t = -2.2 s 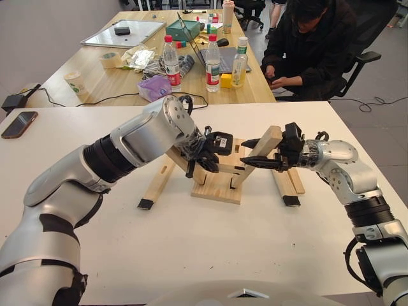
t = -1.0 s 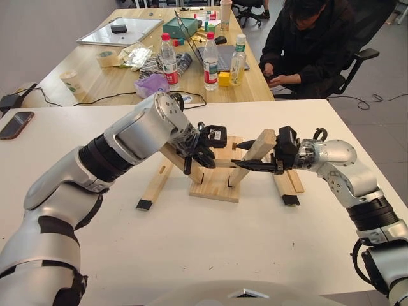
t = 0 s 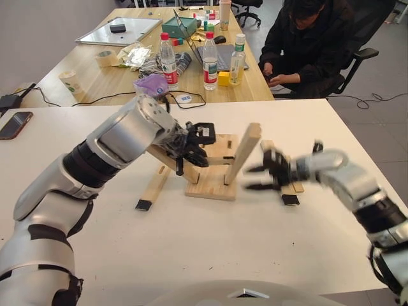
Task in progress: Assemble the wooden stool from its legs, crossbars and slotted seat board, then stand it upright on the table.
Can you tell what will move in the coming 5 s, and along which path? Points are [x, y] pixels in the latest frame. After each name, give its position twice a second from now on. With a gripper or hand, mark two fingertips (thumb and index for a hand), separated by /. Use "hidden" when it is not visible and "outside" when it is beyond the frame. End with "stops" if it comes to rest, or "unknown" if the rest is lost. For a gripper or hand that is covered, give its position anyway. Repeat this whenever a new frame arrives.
slotted wooden seat board: [212, 166] [205, 162] [197, 158] [197, 157] [198, 158] [197, 159] [198, 160] [199, 161] [198, 159] [198, 161] [205, 171]
wooden stool leg: [171, 160] [165, 156] [159, 152] [159, 151] [160, 151] [159, 150] [160, 153] [161, 155] [159, 151] [158, 147] [160, 145]
wooden stool leg: [243, 153] [235, 148] [228, 144] [228, 142] [229, 142] [224, 144] [227, 145] [229, 145] [227, 145] [222, 150] [213, 164]
wooden crossbar with black tape: [208, 161] [201, 158] [194, 154] [195, 153] [196, 153] [194, 154] [196, 155] [198, 156] [195, 154] [191, 155] [188, 161]
left gripper: [208, 166]/[207, 156] [188, 105]/[182, 113] [168, 43]/[158, 69] [147, 79]/[139, 92] [130, 127]/[126, 124] [135, 124]/[131, 120] [154, 107]/[149, 105] [172, 91]/[168, 91] [142, 103]/[137, 102] [126, 113]/[122, 111] [135, 114]/[131, 112]
right gripper: [244, 187]/[245, 170] [242, 187]/[247, 168] [240, 186]/[249, 167] [241, 158]/[248, 147] [241, 132]/[244, 129] [233, 142]/[236, 138] [229, 125]/[231, 122] [224, 108]/[227, 105] [242, 94]/[245, 91] [239, 95]/[243, 92] [207, 119]/[210, 116]

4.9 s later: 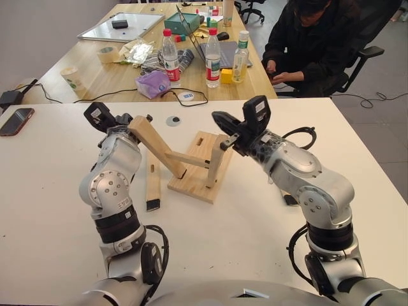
slotted wooden seat board: [201, 167] [219, 187] [207, 158] [207, 158] [204, 165] [205, 165] [206, 165] [206, 165] [209, 167] [220, 174] [224, 183]
wooden stool leg: [157, 146] [173, 141] [164, 135] [164, 135] [160, 140] [155, 138] [156, 137] [157, 137] [161, 138] [174, 140] [188, 133]
wooden stool leg: [216, 161] [200, 180] [221, 150] [221, 150] [216, 158] [207, 159] [206, 160] [207, 160] [209, 163] [217, 172] [189, 171]
wooden crossbar with black tape: [188, 159] [189, 167] [193, 149] [193, 149] [189, 155] [182, 153] [181, 153] [183, 153] [185, 155] [195, 159] [192, 153]
left gripper: [131, 116]/[126, 114] [154, 104]/[149, 103] [133, 124]/[126, 123] [195, 177]/[193, 173] [197, 182]/[194, 179] [188, 178]/[185, 174] [185, 181]/[183, 177] [184, 186]/[181, 182] [184, 189]/[182, 185] [191, 183]/[188, 180] [188, 162]/[184, 160]
right gripper: [212, 115]/[215, 112] [184, 136]/[187, 133] [247, 84]/[251, 80] [227, 147]/[229, 143] [226, 154]/[226, 150] [227, 181]/[229, 178] [227, 170]/[229, 167] [227, 149]/[229, 147] [229, 138]/[231, 135] [242, 163]/[243, 160] [243, 191]/[244, 188]

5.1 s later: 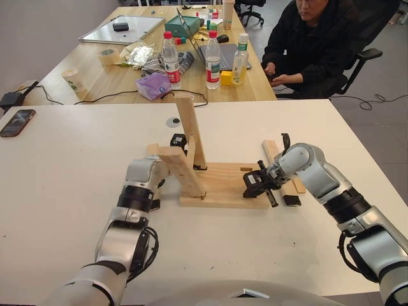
slotted wooden seat board: [224, 185] [209, 188] [210, 188] [211, 189] [209, 187] [205, 182] stops
wooden stool leg: [191, 131] [182, 127] [184, 127] [199, 125] [226, 122] [232, 121] stops
wooden stool leg: [182, 171] [158, 166] [159, 166] [163, 152] [173, 128] [178, 121] stops
wooden crossbar with black tape: [191, 152] [176, 150] [178, 149] [186, 143] [200, 131] [205, 128] stops
wooden leg with black tip: [282, 172] [282, 172] [282, 172] [282, 172] [282, 172] [282, 172] [282, 172] [280, 173] [272, 175] stops
plain wooden crossbar: [296, 174] hidden [296, 174] hidden hidden [296, 174] [295, 174] [293, 174] [273, 103] [240, 31] [204, 41]
left gripper: [187, 157]/[183, 155] [168, 161]/[164, 158] [164, 193]/[161, 189] [180, 194]/[177, 191] [174, 168]/[170, 165] [156, 146]/[152, 143] [144, 132]/[140, 130] [145, 134]/[140, 133] [148, 69]/[142, 69] [167, 8]/[159, 9] [185, 12]/[177, 12]
right gripper: [243, 196]/[244, 193] [232, 180]/[234, 177] [241, 158]/[242, 155] [235, 171]/[237, 168] [242, 162]/[244, 159] [270, 146]/[276, 141] [294, 173]/[306, 165] [293, 186]/[302, 179] [276, 120]/[285, 113] [243, 54]/[254, 43] [212, 66]/[224, 51]

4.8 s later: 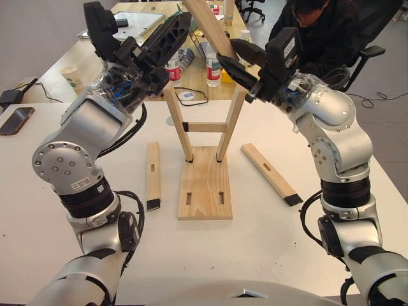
plain wooden crossbar: [211, 29] [193, 57] [104, 45] [137, 153] [137, 149] [138, 151] [142, 154] [144, 154] [147, 155] [146, 154] [142, 158]
left gripper: [190, 13]/[181, 13] [177, 10]/[171, 11] [81, 2]/[72, 2] [131, 133]/[124, 132] [129, 128]/[123, 129] [131, 131]/[125, 132] [136, 133]/[129, 133] [138, 133]/[131, 133] [142, 134]/[135, 133] [145, 133]/[138, 133] [141, 139]/[134, 139]
right gripper: [217, 55]/[230, 40] [204, 84]/[215, 68] [212, 95]/[227, 66] [276, 24]/[309, 2] [273, 32]/[302, 12] [270, 36]/[299, 15] [268, 40]/[296, 18] [267, 44]/[295, 23] [266, 45]/[295, 25] [265, 47]/[293, 25] [219, 34]/[239, 19]

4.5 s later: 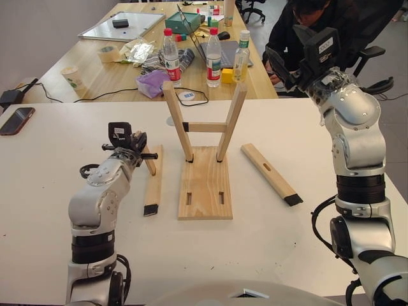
wooden leg with black tip: [154, 180] [150, 183] [146, 186] [143, 189] [143, 189] [139, 188] [143, 187] [139, 187] stops
plain wooden crossbar: [146, 154] [142, 158] [138, 163] [135, 168] [136, 168] [132, 168] stops
left gripper: [145, 133]/[138, 133] [141, 139]/[134, 139] [137, 146]/[130, 145] [134, 152]/[127, 152] [136, 152]/[129, 152] [143, 182]/[129, 182] [149, 182]/[136, 180] [113, 119]/[99, 117] [121, 105]/[110, 105] [123, 105]/[117, 106] [123, 117]/[119, 118]
right gripper: [265, 47]/[293, 25] [219, 34]/[239, 19] [173, 21]/[185, 12] [126, 8]/[131, 5] [125, 45]/[129, 42] [129, 45]/[133, 41] [126, 52]/[131, 49] [133, 61]/[137, 58] [136, 63]/[141, 60] [142, 59]/[146, 56] [145, 60]/[149, 57]

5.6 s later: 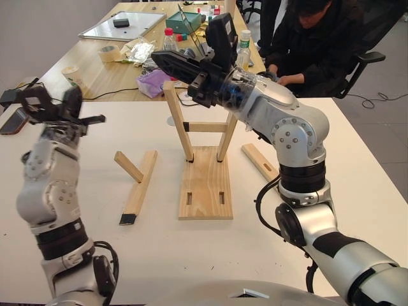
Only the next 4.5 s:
wooden leg with black tip: [139, 187] [139, 187] [138, 186] [130, 128] [168, 26] [212, 24] [231, 42] [239, 45] [238, 88] [234, 142]
plain wooden crossbar: [129, 166] [129, 166] [128, 165] [105, 114] hidden hidden [173, 9] [178, 8] [186, 65] [194, 138]
left gripper: [78, 86]/[74, 87] [123, 176]/[113, 171] [141, 198]/[127, 193] [137, 157]/[120, 156] [179, 58]/[162, 60] [215, 58]/[199, 55] [224, 93]/[206, 87] [227, 100]/[209, 91] [195, 96]/[181, 91] [154, 92]/[145, 91]
right gripper: [151, 55]/[156, 52] [218, 18]/[230, 17] [266, 0]/[286, 0] [275, 0]/[296, 0] [246, 0]/[263, 0] [236, 0]/[252, 0] [247, 0]/[264, 0] [251, 0]/[269, 0] [240, 59]/[252, 52] [225, 132]/[230, 118]
hand on the left: [275, 75]/[270, 76] [295, 67]/[291, 69] [289, 68]/[285, 69] [276, 72]/[272, 74] [272, 72]/[268, 74] stops

